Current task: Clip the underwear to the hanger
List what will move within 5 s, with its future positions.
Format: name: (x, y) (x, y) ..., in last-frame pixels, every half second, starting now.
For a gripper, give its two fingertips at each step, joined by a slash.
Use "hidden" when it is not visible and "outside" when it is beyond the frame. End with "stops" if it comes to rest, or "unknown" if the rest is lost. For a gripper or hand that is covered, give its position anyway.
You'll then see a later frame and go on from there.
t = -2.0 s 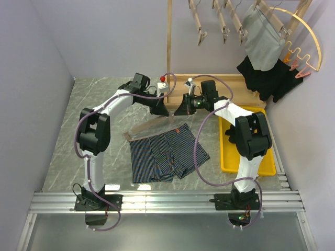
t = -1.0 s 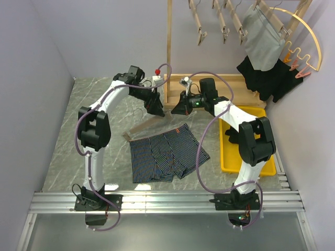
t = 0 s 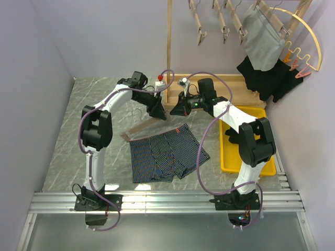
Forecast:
wooden clip hanger: (147, 125) (146, 126) (146, 126) (146, 126) (147, 125) (149, 124) (152, 124) (154, 125) (153, 125) (151, 123) (150, 124)
robot's left gripper: (166, 114)/(166, 119) (166, 112)/(167, 117) (166, 114)/(166, 116) (166, 114)/(166, 116) (167, 113)/(168, 115) (170, 111)/(171, 113) (175, 112)/(176, 114) (176, 116)/(176, 117) (174, 114)/(174, 115) (173, 111)/(173, 112) (173, 115)/(172, 116)
robot's right gripper: (170, 113)/(170, 113) (170, 114)/(170, 114) (170, 115)/(170, 114) (185, 111)/(187, 110) (185, 126)/(189, 126) (183, 124)/(183, 124) (183, 123)/(183, 123) (183, 121)/(183, 121) (183, 122)/(183, 122) (182, 120)/(184, 120) (178, 114)/(180, 114)

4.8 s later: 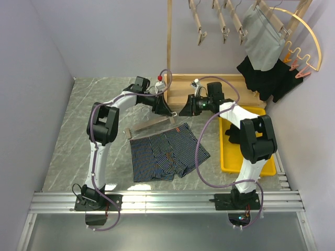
robot's left gripper: (172, 114)/(172, 115) (173, 114)/(172, 116) (172, 113)/(172, 115) (172, 115)/(172, 116) (172, 115)/(172, 117) (172, 115)/(171, 117) (167, 109)/(167, 116) (167, 113)/(167, 119) (168, 112)/(169, 119) (169, 115)/(169, 119) (169, 116)/(169, 119)
robot's right gripper: (179, 115)/(181, 114) (174, 113)/(177, 113) (174, 116)/(176, 116) (175, 115)/(177, 115) (175, 115)/(177, 115) (173, 115)/(173, 115) (172, 113)/(172, 113) (172, 115)/(172, 115) stops

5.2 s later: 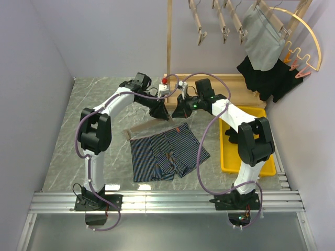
wooden clip hanger: (148, 125) (148, 125) (148, 125) (149, 125) (149, 124) (150, 123) (152, 123) (153, 123) stops
robot's left gripper: (169, 116)/(169, 119) (169, 114)/(169, 120) (170, 118)/(170, 118) (168, 116)/(168, 117) (168, 115)/(168, 115) (172, 114)/(172, 114) (174, 115)/(174, 116) (175, 115)/(175, 115) stops
robot's right gripper: (172, 116)/(172, 116) (172, 116)/(172, 116) (172, 117)/(172, 117) (179, 113)/(183, 110) (185, 122)/(190, 122) (185, 124)/(186, 124) (184, 126)/(184, 126) (184, 122)/(184, 122) (184, 121)/(184, 121) stops

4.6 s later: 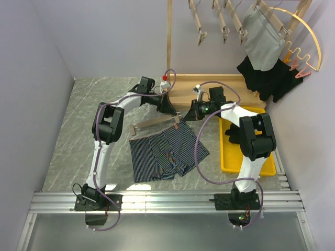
wooden clip hanger: (154, 122) (155, 122) (155, 123) (155, 123) (156, 123) (158, 123) (158, 123) (158, 123) (158, 124) (159, 125) (161, 128)
robot's left gripper: (177, 114)/(177, 114) (177, 115)/(177, 115) (177, 116)/(177, 116) (177, 116)/(176, 118) (169, 110)/(170, 114) (142, 96)/(147, 103) (119, 106)/(129, 111) (86, 89)/(100, 90) (86, 89)/(100, 92) (89, 94)/(103, 95) (116, 111)/(126, 113)
robot's right gripper: (183, 120)/(183, 120) (183, 119)/(183, 119) (183, 118)/(183, 118) (183, 118)/(183, 118) (185, 119)/(185, 119) (186, 120)/(190, 119) (152, 114)/(157, 106) (149, 129)/(152, 121) (147, 128)/(148, 121) (152, 130)/(152, 126) (152, 128)/(152, 123)

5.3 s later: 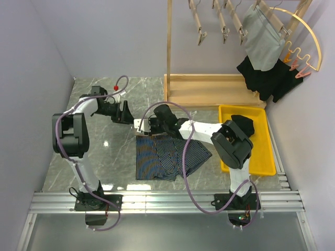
wooden clip hanger: (160, 129) (160, 129) (160, 129) (160, 127) (160, 123) (160, 120) stops
navy striped underwear: (171, 154) (171, 154) (171, 154) (171, 154) (173, 151) (173, 148) stops
robot's left gripper: (129, 123)/(136, 123) (133, 125)/(137, 123) (135, 126)/(137, 125) (137, 125)/(137, 125) (137, 122)/(137, 122) stops
robot's right gripper: (149, 128)/(149, 123) (149, 127)/(149, 122) (149, 128)/(149, 123) (150, 128)/(149, 123) (149, 126)/(150, 119) (148, 138)/(151, 132) (149, 136)/(154, 131) (151, 132)/(151, 132) (152, 135)/(152, 135) (147, 137)/(154, 132) (147, 134)/(154, 129)

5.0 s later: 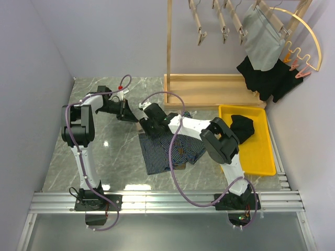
wooden clip hanger: (160, 119) (160, 119) (160, 119) (160, 119) (160, 120) (160, 121) (160, 122) (161, 123) (160, 124) (160, 125) (158, 127)
robot's right gripper: (147, 134)/(154, 129) (146, 132)/(150, 129) (149, 135)/(149, 135) (149, 137)/(149, 137) (147, 135)/(147, 135) (146, 134)/(146, 134) (146, 133)/(146, 133) (145, 132)/(145, 132) (144, 131)/(144, 131) stops

